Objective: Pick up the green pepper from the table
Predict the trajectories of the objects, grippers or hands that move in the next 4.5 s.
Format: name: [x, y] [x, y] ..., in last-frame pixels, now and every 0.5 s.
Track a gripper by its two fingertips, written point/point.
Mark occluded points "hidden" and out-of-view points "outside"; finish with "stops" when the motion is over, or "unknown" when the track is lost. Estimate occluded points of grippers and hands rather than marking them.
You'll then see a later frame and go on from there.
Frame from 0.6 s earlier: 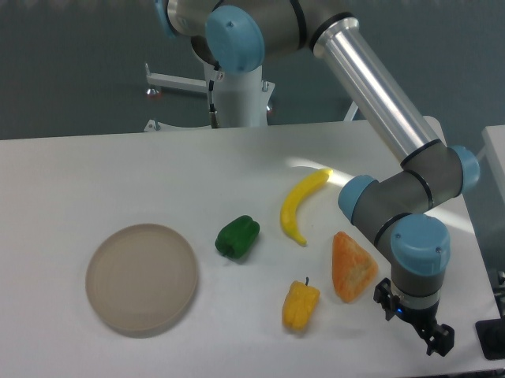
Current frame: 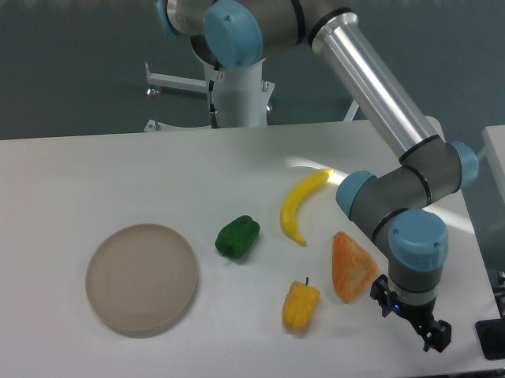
green pepper: [238, 237] [238, 237] [238, 237] [238, 237] [238, 237] [238, 237] [237, 237] [245, 238] [284, 244] [323, 249]
gripper: [429, 348]/[391, 316] [401, 318]/[360, 291] [332, 249]/[292, 228] [281, 230]/[244, 210] [268, 231]/[234, 210] [260, 235]/[227, 214] [256, 240]/[224, 219] [245, 240]/[232, 231] [258, 249]/[245, 240] [320, 256]/[306, 246]

